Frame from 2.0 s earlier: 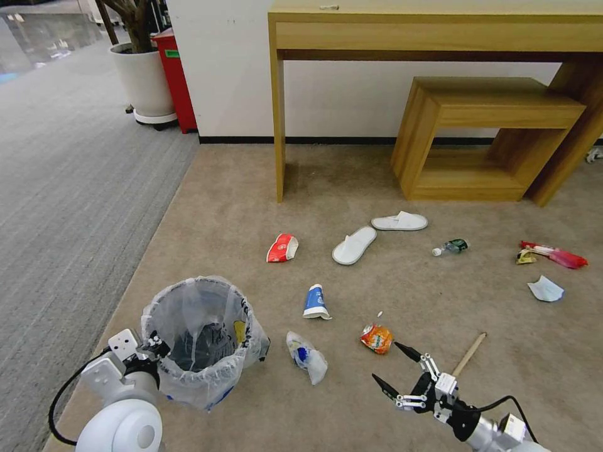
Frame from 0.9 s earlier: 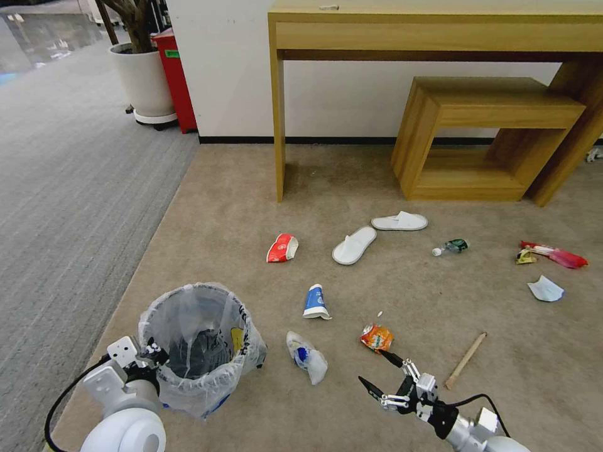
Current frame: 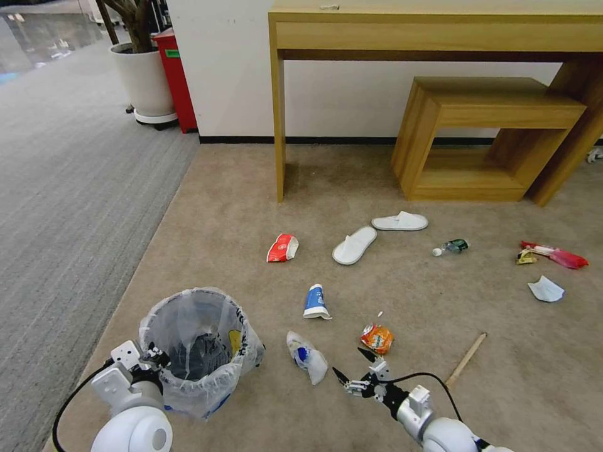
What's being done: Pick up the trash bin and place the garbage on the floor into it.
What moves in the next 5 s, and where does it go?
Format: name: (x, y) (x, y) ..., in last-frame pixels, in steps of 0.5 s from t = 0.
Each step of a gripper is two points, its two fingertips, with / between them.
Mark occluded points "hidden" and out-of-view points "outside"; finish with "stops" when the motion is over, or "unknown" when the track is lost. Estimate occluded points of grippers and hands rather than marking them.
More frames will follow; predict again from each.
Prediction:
crumpled white and blue plastic bag: (306, 357) (306, 357) (306, 357) (307, 357) (308, 356) (310, 356) (315, 320) (286, 286) (259, 299) (244, 313) (223, 320)
robot's right gripper: (358, 350)/(333, 369) (343, 354)/(319, 373) (336, 356)/(314, 376) (328, 352)/(308, 372) (316, 362)/(307, 372) (316, 367)/(316, 367) (325, 330)/(325, 330) (300, 295)/(300, 295) (263, 315)/(263, 315) (265, 320)/(265, 320) (238, 330)/(238, 330)

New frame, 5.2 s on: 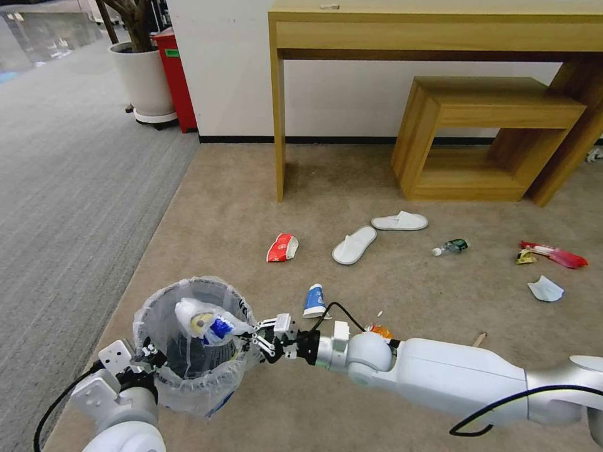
trash bin with plastic liner: (196, 346) (198, 349) (198, 349) (201, 349) (205, 350) (209, 351) (210, 352) (212, 353) (213, 354) (211, 356) (208, 357)
crumpled white and blue plastic bag: (212, 323) (205, 328) (208, 347) (211, 354) (213, 355) (215, 357) (216, 358) (218, 358) (218, 359) (216, 361) (213, 362)
robot's left gripper: (149, 341)/(149, 341) (152, 343)/(152, 342) (152, 342)/(152, 342) (151, 343)/(151, 343) (151, 346)/(152, 346) (162, 344)/(162, 344) (166, 343)/(166, 343) (172, 342)/(172, 342) (163, 345)/(164, 344) (165, 346)/(165, 346) (157, 349)/(157, 348)
robot's right gripper: (228, 330)/(228, 330) (224, 333)/(224, 333) (227, 326)/(217, 352) (246, 288)/(223, 326) (314, 253)/(285, 274) (370, 277)/(340, 294) (414, 286)/(383, 304) (428, 320)/(397, 338) (424, 334)/(392, 342) (429, 343)/(395, 343) (407, 347)/(378, 345)

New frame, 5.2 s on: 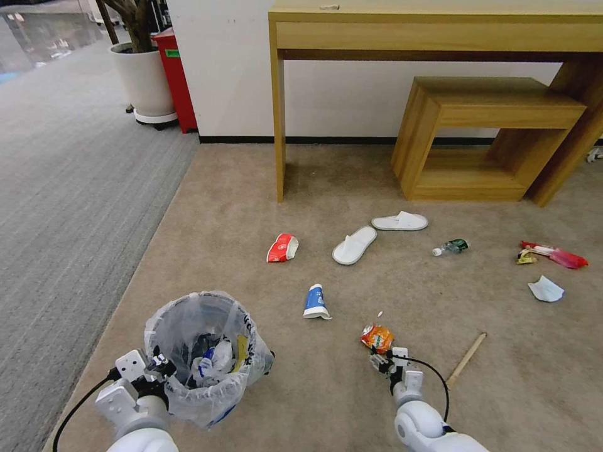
trash bin with plastic liner: (207, 358) (207, 357) (206, 357) (208, 357) (212, 356) (217, 356) stops
crushed orange can: (377, 339) (378, 337) (378, 334) (360, 325) (330, 312) (300, 299) (271, 305) (245, 325) (232, 339) (219, 352) (209, 344)
robot's left gripper: (158, 349)/(158, 349) (157, 350)/(157, 350) (157, 350)/(158, 350) (156, 350)/(156, 350) (159, 352)/(160, 352) (165, 350)/(165, 350) (169, 343)/(170, 343) stops
robot's right gripper: (398, 348)/(372, 346) (392, 343)/(374, 342) (390, 343)/(386, 343) (388, 322)/(384, 323) (349, 289)/(346, 291) (319, 294)/(317, 300) (297, 293)/(294, 298) (267, 321)/(264, 326) (254, 332)/(252, 337) (254, 328)/(245, 343) (285, 279)/(258, 305)

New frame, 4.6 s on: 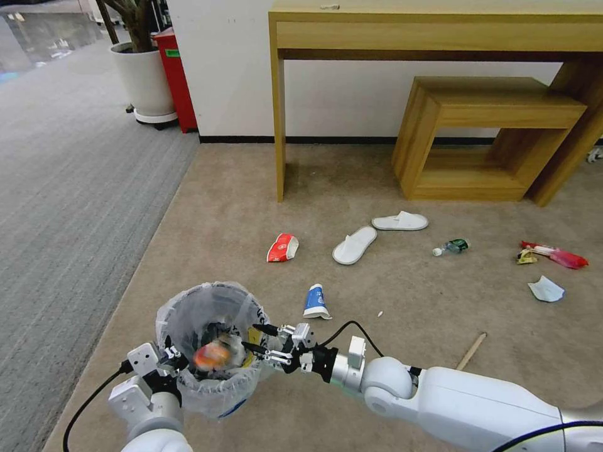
crushed orange can: (217, 354) (207, 342) (209, 344) (211, 343) (210, 344) (206, 346) (203, 348) stops
flattened blue paper cup: (316, 302) (316, 302) (316, 302) (316, 302) (316, 302) (316, 302) (316, 302) (316, 302) (318, 302) (319, 302) (309, 281)
robot's left gripper: (169, 340)/(169, 340) (169, 344)/(169, 344) (172, 346)/(172, 346) (174, 345)/(174, 344) (171, 344)/(172, 344) (166, 347)/(166, 347) (164, 348)/(164, 348) stops
robot's right gripper: (258, 324)/(246, 344) (294, 272)/(266, 294) (353, 266)/(321, 270) (359, 282)/(328, 283) (358, 298)/(326, 295) (346, 307)/(316, 303) (346, 307)/(317, 303) (338, 300)/(312, 297) (337, 304)/(320, 303) (329, 309)/(327, 309) (323, 295)/(323, 295)

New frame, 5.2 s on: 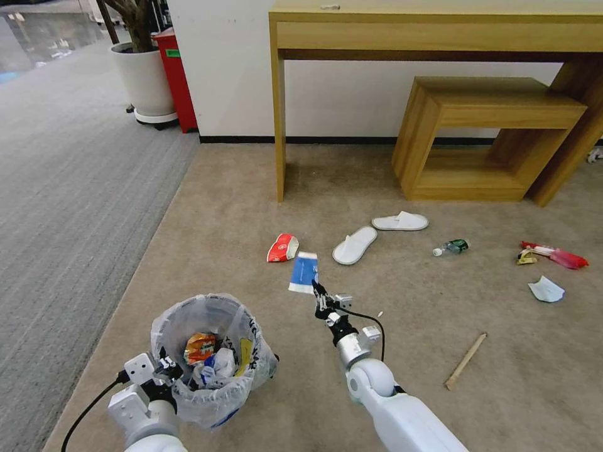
flattened blue paper cup: (304, 273) (290, 260) (265, 293) (244, 321) (241, 328) (239, 335) stops
robot's right gripper: (314, 282)/(314, 282) (302, 271)/(302, 271) (276, 292)/(276, 292) (259, 324)/(259, 324) (257, 333)/(257, 333) stops

